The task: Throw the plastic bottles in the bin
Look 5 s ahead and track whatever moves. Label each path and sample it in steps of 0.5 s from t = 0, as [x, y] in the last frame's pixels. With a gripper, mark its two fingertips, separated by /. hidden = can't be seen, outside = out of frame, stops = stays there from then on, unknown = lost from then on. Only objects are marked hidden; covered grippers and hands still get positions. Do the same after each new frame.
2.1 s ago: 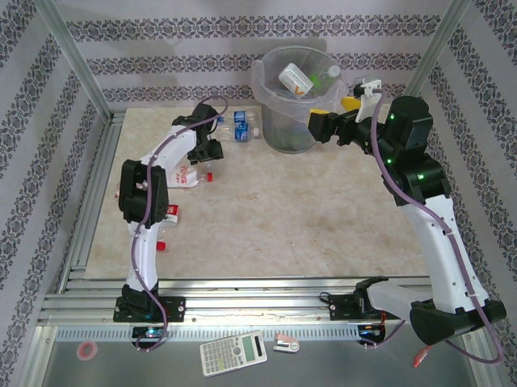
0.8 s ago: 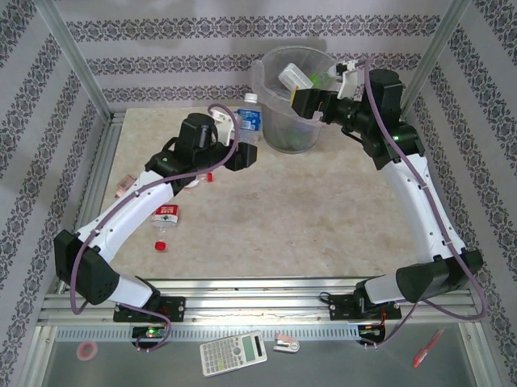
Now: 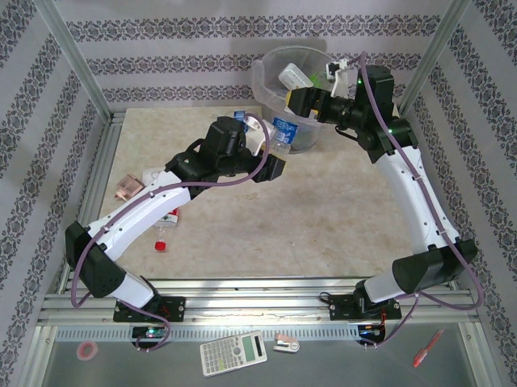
clear bottle with blue label and white cap: [284, 134] [287, 135] [288, 135] [288, 135] [287, 130] [305, 77] [326, 33] [332, 26] [315, 76] [317, 87] [318, 87]
robot's left gripper: [271, 152]/[284, 163] [273, 153]/[285, 163] [275, 153]/[287, 164] [274, 152]/[287, 164] [263, 152]/[286, 170] [241, 153]/[268, 165] [220, 161]/[248, 167] [208, 161]/[237, 164] [197, 164]/[226, 163] [186, 172]/[214, 165] [170, 186]/[197, 172]
robot's right gripper: [288, 98]/[304, 102] [286, 102]/[298, 105] [288, 104]/[296, 106] [289, 105]/[294, 106] [290, 98]/[295, 99] [319, 43]/[326, 44] outside outside [312, 34]/[334, 34] [310, 32]/[337, 33] [302, 37]/[332, 36]

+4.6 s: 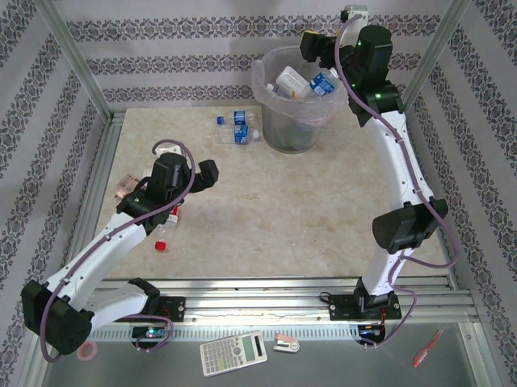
clear bottle with red label: [165, 219] [165, 219] [165, 219] [165, 219] [167, 216] [170, 213] [181, 201] [203, 177] [225, 153] [242, 147] [254, 97]
robot's left gripper: [182, 174]/[211, 166] [168, 188]/[194, 174] [157, 206]/[184, 193] [153, 216]/[182, 210] [156, 222]/[182, 219] [163, 224]/[179, 221] [171, 213]/[185, 210] [194, 180]/[206, 178] [227, 155]/[238, 158] [244, 153]/[254, 158] [253, 99]/[264, 104]
robot's right gripper: [308, 34]/[336, 34] [300, 39]/[330, 37] [290, 58]/[319, 51] [289, 63]/[317, 55] [289, 67]/[317, 59] [289, 70]/[317, 62] [289, 72]/[317, 64] [289, 72]/[317, 66] [282, 83]/[304, 82] [272, 106]/[290, 110] [295, 99]/[316, 101]

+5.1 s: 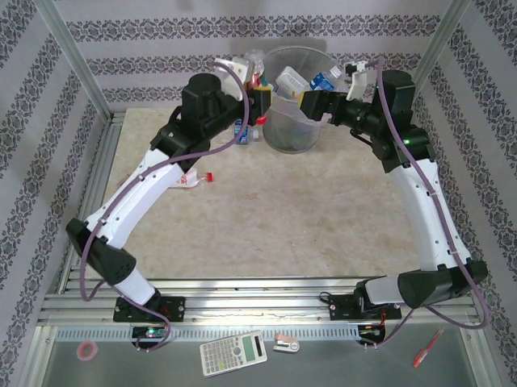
clear bottle with red label: [257, 85] [250, 109] [231, 114] [279, 69] stops
white Coca-Cola bottle with red cap: [176, 177] [176, 177] [176, 177] [176, 177] [176, 177] [176, 177] [176, 177] [176, 177] [174, 176] [178, 168] [197, 162]
robot's left gripper: [256, 86]/[268, 91] [249, 111]/[262, 112] [226, 118]/[239, 113] [255, 66]/[272, 47] [210, 59]/[236, 42] [184, 138]/[210, 122] [171, 181]/[190, 160] [173, 187]/[190, 167] [178, 187]/[194, 171] [181, 182]/[191, 174] [195, 154]/[204, 150]
robot's right gripper: [301, 97]/[322, 99] [309, 101]/[331, 104] [315, 99]/[337, 103] [322, 101]/[344, 104] [320, 105]/[341, 109] [320, 107]/[341, 111] [319, 110]/[341, 114] [317, 115]/[339, 118] [315, 116]/[338, 119] [314, 117]/[336, 120] [311, 116]/[333, 119]

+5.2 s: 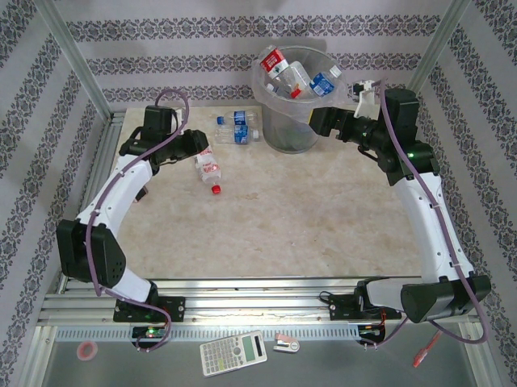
white Coca-Cola bottle with red cap: [207, 161] [207, 161] [207, 161] [208, 161] [211, 160] [215, 156] [241, 138] [270, 135] [280, 135] [283, 134] [290, 128]
robot's left gripper: [198, 145]/[206, 142] [192, 169]/[208, 164] [196, 177]/[213, 169] [199, 176]/[212, 169] [203, 174]/[206, 172] [205, 170]/[208, 169] [233, 154]/[235, 154] [259, 146]/[260, 146] [269, 151]/[270, 151] [270, 150]/[273, 150] [264, 147]/[280, 148]
robot's right gripper: [311, 115]/[333, 118] [311, 115]/[333, 118] [312, 114]/[335, 118] [312, 115]/[335, 118] [311, 115]/[333, 118] [308, 116]/[330, 119] [278, 130]/[295, 132] [269, 138]/[286, 136] [278, 135]/[291, 135] [282, 134]/[287, 134] [286, 132]/[290, 132]

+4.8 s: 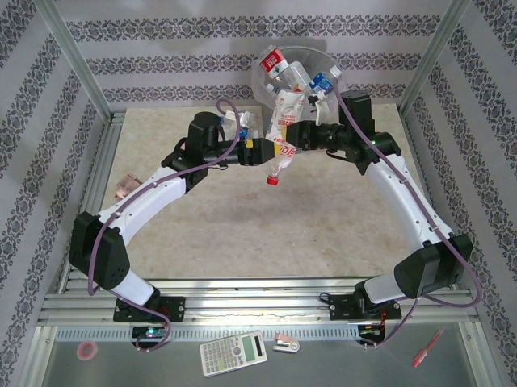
white Coca-Cola bottle with red cap: [284, 134] [299, 118] [312, 122] [325, 139] [319, 121] [308, 93] [300, 71] stops
robot's left gripper: [266, 148]/[279, 149] [255, 137]/[273, 139] [241, 129]/[262, 131] [232, 132]/[254, 132] [229, 135]/[252, 135] [221, 137]/[245, 136] [214, 144]/[238, 139] [212, 147]/[236, 138] [211, 150]/[231, 137] [213, 139]/[232, 125] [214, 138]/[233, 126]
robot's right gripper: [283, 134]/[287, 134] [299, 118]/[303, 119] [312, 120]/[315, 122] [324, 140]/[327, 143] [331, 119]/[334, 123] [320, 44]/[329, 62] [330, 48]/[340, 67] [329, 68]/[342, 85] [330, 85]/[344, 100] [329, 91]/[343, 107] [328, 92]/[342, 108]

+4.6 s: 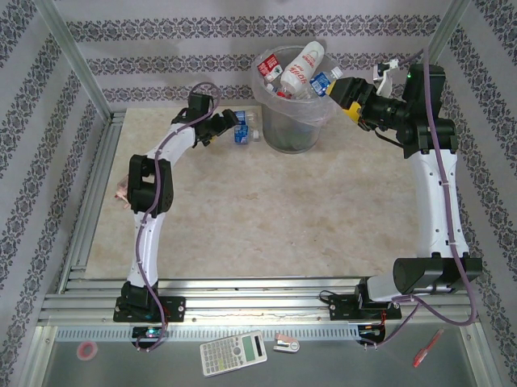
clear bottle with blue label and white cap: [237, 135] [237, 132] [238, 130] [239, 127] [239, 129] [240, 130] [232, 140] [222, 150] [214, 158] [211, 159] [212, 149]
robot's left gripper: [214, 136]/[233, 122] [214, 140]/[233, 128] [213, 140]/[233, 128] [216, 136]/[233, 120] [212, 135]/[229, 118] [212, 139]/[227, 125] [193, 158]/[216, 143] [207, 145]/[229, 132] [203, 163]/[226, 153] [202, 172]/[218, 167] [207, 160]/[221, 155]
robot's right gripper: [329, 91]/[343, 107] [328, 92]/[342, 108] [328, 94]/[342, 110] [327, 96]/[341, 112] [327, 98]/[341, 114] [327, 97]/[341, 114] [326, 104]/[340, 120] [325, 104]/[339, 120] [324, 107]/[338, 123] stops

